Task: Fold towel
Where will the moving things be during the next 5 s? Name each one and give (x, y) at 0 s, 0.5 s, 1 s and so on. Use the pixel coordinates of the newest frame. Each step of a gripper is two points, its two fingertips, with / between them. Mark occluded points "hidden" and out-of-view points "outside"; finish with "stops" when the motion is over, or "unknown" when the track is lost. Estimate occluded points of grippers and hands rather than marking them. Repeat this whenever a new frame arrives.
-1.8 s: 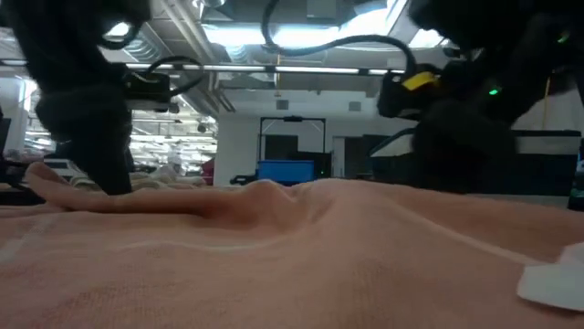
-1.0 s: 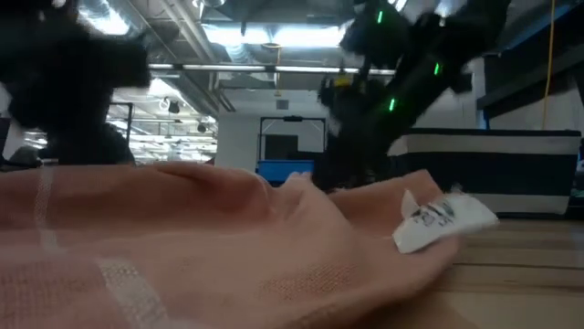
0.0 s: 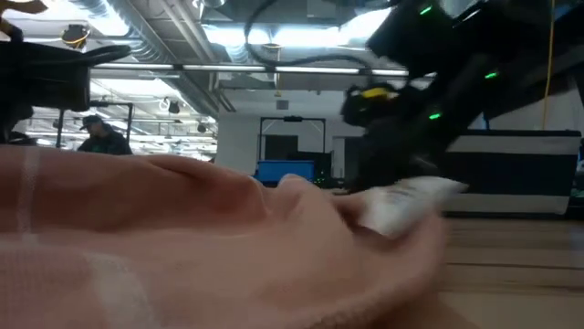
pink checked towel: (192, 238) (137, 219) (160, 227) (183, 235) (207, 242) (234, 247) (242, 249) stops
robot's left gripper: (9, 230)/outside (66, 221)/(66, 209) (80, 186)/(80, 176) outside (29, 222)/(34, 215) outside (62, 126)/(50, 106) (142, 120)/(118, 85) outside outside outside
robot's right gripper: (348, 231)/(355, 227) (306, 207)/(319, 205) (334, 140)/(338, 149) (346, 223)/(349, 217) (332, 223)/(336, 209) (383, 199)/(380, 189) (398, 137)/(384, 136) (391, 65)/(369, 88) outside/(423, 31) outside/(489, 116) outside/(506, 271)

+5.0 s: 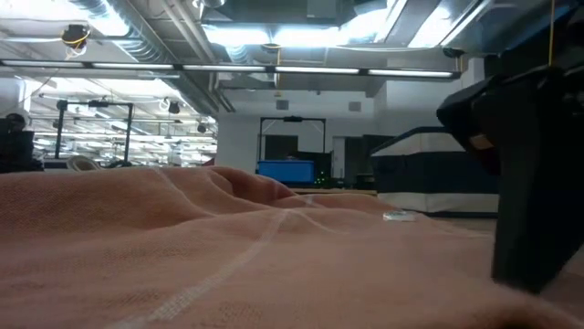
pink checked towel: (242, 249) (242, 242) (242, 235) (275, 189) (294, 167) (295, 138) (292, 123) (288, 123) (273, 125) (247, 129) (242, 119)
robot's right gripper: outside/(506, 271) outside/(479, 286) (531, 311)/(524, 308) (505, 148)/(503, 148) (541, 111)/(540, 112) outside outside outside outside (380, 20)/(380, 20) (371, 22)/(371, 22)

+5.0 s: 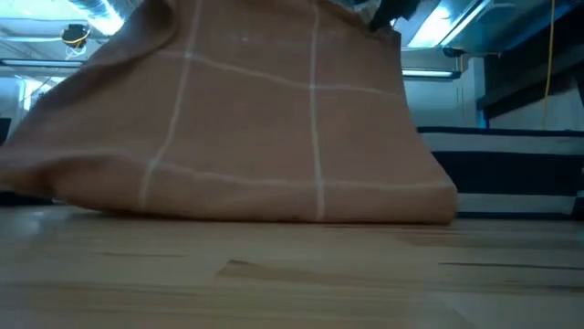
pink checked towel: (242, 119) (247, 107) (302, 102) (370, 103) (388, 105) (372, 105) (372, 105) (372, 105) (371, 105) (339, 100) (271, 94)
robot's left gripper: outside outside outside outside (185, 10)/(185, 10) (224, 53)/(227, 46) (290, 114)/(304, 106) (342, 151)/(358, 147) (354, 148)/(356, 148) (281, 41)/(281, 41) outside
robot's right gripper: (371, 22)/(371, 22) outside outside outside outside outside outside outside outside outside outside

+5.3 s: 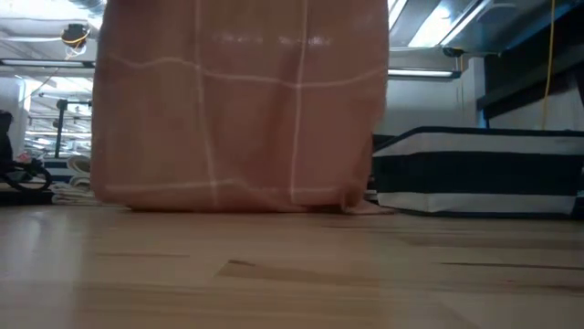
pink checked towel: (239, 91) (250, 84) (261, 76) (272, 69) (263, 77) (258, 90) (271, 108) (290, 131) (292, 228) (292, 207) (292, 196)
robot's left gripper: outside outside outside outside outside outside outside outside outside outside (166, 143)/(173, 146)
robot's right gripper: outside outside outside outside outside outside outside outside outside outside/(516, 45) (368, 182)/(368, 175)

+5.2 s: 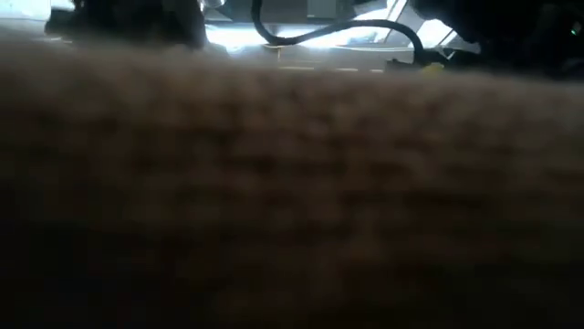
pink checked towel: (292, 196) (292, 164) stops
robot's left gripper: (175, 185)/(182, 188) (213, 188)/(212, 183) (181, 144)/(187, 143) (166, 186)/(180, 184) (178, 200)/(185, 199) (240, 146)/(241, 145) (244, 174)/(247, 153) (234, 171)/(245, 164) (213, 206)/(225, 200) (232, 195)/(236, 193) (219, 150)/(219, 150)
robot's right gripper: (387, 220)/(385, 209) (510, 256)/(492, 243) (380, 140)/(394, 149) (356, 177)/(372, 183) (348, 175)/(364, 183) (345, 171)/(359, 180) (344, 170)/(358, 179) (343, 169)/(357, 178) stops

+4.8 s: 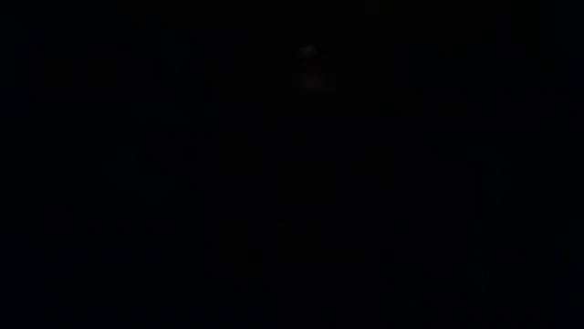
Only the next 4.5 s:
robot's left gripper: (227, 173)/(227, 173) (197, 156)/(197, 156) (200, 156)/(208, 158) (203, 129)/(203, 123) (180, 219)/(180, 226) (167, 221)/(170, 228) (170, 221)/(172, 228) (172, 202)/(173, 208) (132, 219)/(128, 225) (119, 192)/(115, 194)
robot's right gripper: (341, 166)/(355, 176) (341, 166)/(355, 177) (342, 168)/(355, 178) (369, 127)/(369, 142) (437, 71)/(438, 71) (435, 132)/(430, 129) (458, 131)/(453, 127) (381, 65)/(378, 72) (411, 160)/(405, 160) (380, 151)/(378, 150)

